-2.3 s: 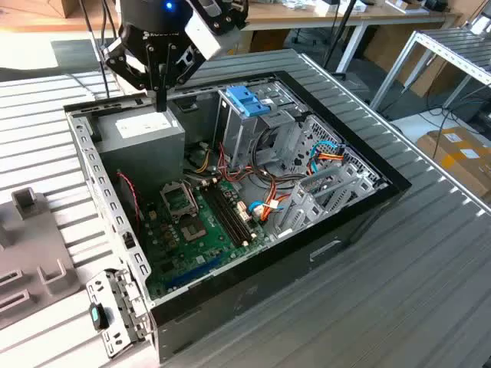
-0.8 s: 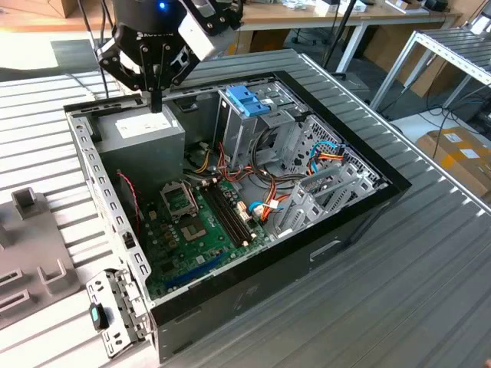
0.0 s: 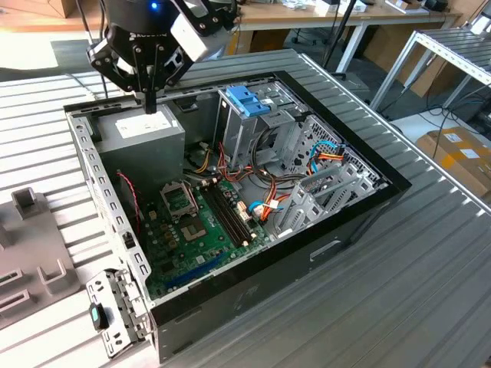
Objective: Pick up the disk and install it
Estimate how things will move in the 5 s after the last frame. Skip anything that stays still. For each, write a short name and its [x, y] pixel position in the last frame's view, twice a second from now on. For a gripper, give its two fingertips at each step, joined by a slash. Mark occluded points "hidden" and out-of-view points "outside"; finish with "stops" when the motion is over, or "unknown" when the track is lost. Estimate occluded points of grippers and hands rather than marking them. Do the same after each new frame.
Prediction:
gripper: [152, 113]/[151, 113] [150, 114]/[150, 114] [148, 114]/[148, 114] [146, 114]/[145, 115] [143, 115]/[143, 115] [141, 116]/[141, 116] [139, 116]/[139, 116] [137, 116]/[136, 117] [134, 117]/[133, 117] [131, 118]/[130, 118] [128, 118]/[127, 118]

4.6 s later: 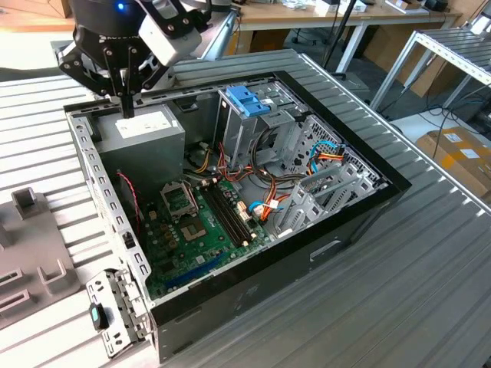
gripper: [130, 118]/[130, 118] [127, 118]/[127, 119] [124, 119]/[124, 119] [121, 120]/[121, 120] [119, 120]/[118, 120] [116, 121]/[116, 121] [114, 121]/[114, 121] [112, 122]/[112, 122] [109, 122]/[108, 123] [105, 123]/[105, 123] [103, 124]/[102, 124]

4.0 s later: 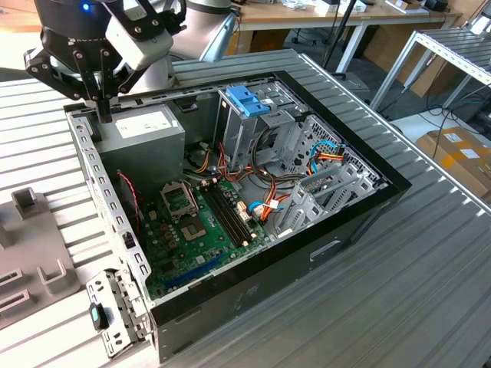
gripper: [109, 122]/[108, 123] [105, 123]/[105, 123] [103, 124]/[102, 124] [100, 124]/[99, 124] [97, 125]/[96, 125] [94, 126]/[93, 126] [91, 126]/[90, 126] [88, 127]/[88, 127] [85, 128]/[84, 128] [81, 128]/[81, 128] [78, 129]/[77, 129]

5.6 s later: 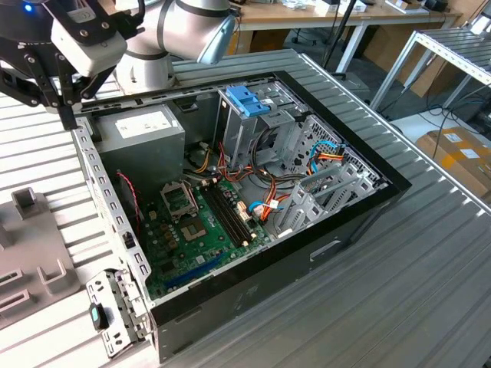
gripper: [73, 130]/[73, 130] [70, 131]/[69, 131] [65, 132]/[65, 132] [59, 133]/[59, 133] [54, 134]/[53, 134] [49, 135]/[48, 135] [45, 136]/[44, 136] [39, 137]/[39, 138] [35, 138]/[34, 139] [30, 140]/[29, 140] [25, 141]/[25, 141]

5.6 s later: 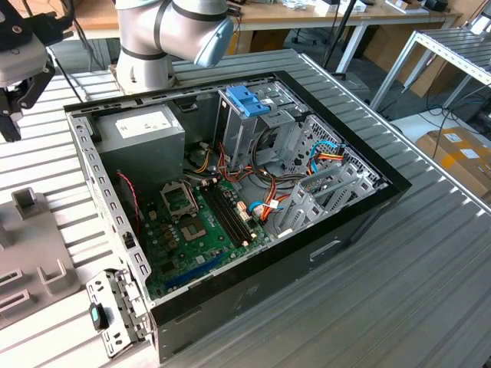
gripper: [17, 142]/[17, 142] [13, 143]/[12, 143] [4, 145]/[3, 145] outside outside outside outside outside outside outside outside

